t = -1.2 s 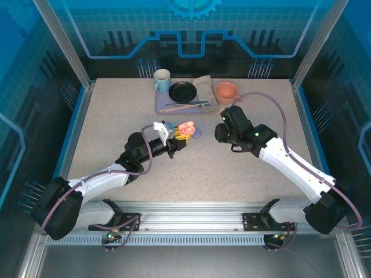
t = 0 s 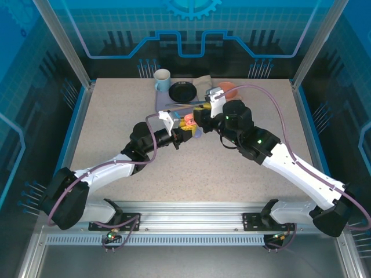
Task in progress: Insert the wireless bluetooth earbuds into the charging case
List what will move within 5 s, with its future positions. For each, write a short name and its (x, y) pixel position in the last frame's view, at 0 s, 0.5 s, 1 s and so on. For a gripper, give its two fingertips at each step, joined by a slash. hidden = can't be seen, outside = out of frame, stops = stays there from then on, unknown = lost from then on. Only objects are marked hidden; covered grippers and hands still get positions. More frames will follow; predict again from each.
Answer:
pink earbud charging case: (192, 120) (192, 120) (191, 119) (191, 119) (191, 119) (192, 119) (194, 121) (196, 123) hidden (198, 129) (210, 134)
pink wireless earbud: (192, 120) (191, 121) (192, 120) (192, 120) hidden (195, 120) (197, 122) (200, 123) hidden hidden hidden
robot's left gripper: (193, 122)/(196, 126) (193, 123)/(196, 126) (193, 122)/(195, 126) (193, 123)/(195, 126) (193, 122)/(195, 126) (193, 122)/(195, 126) (194, 124)/(196, 127) (197, 126)/(199, 130) (199, 126)/(201, 129) (196, 124)/(198, 127) (210, 137)/(212, 137)
robot's right gripper: (195, 109)/(201, 107) (195, 112)/(200, 110) (196, 114)/(201, 112) (196, 115)/(200, 113) (191, 119)/(199, 115) (193, 114)/(208, 108) (202, 95)/(217, 95) (187, 107)/(198, 108) (189, 118)/(198, 118) (213, 126)/(224, 130) (236, 129)/(248, 137)

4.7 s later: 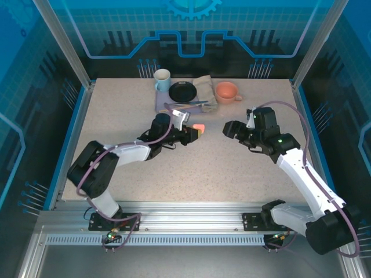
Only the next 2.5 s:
pink earbud charging case: (198, 129) (214, 139) (220, 144) stops
robot's left gripper: (197, 131)/(200, 132) (219, 144)/(221, 143) (216, 149)/(227, 144) (191, 138)/(211, 135) (123, 125)/(146, 126) (122, 135)/(141, 136)
robot's right gripper: (225, 129)/(237, 135) (239, 130)/(251, 138) (241, 130)/(253, 139) (251, 124)/(269, 136) (260, 129)/(281, 135) (242, 135)/(261, 133)

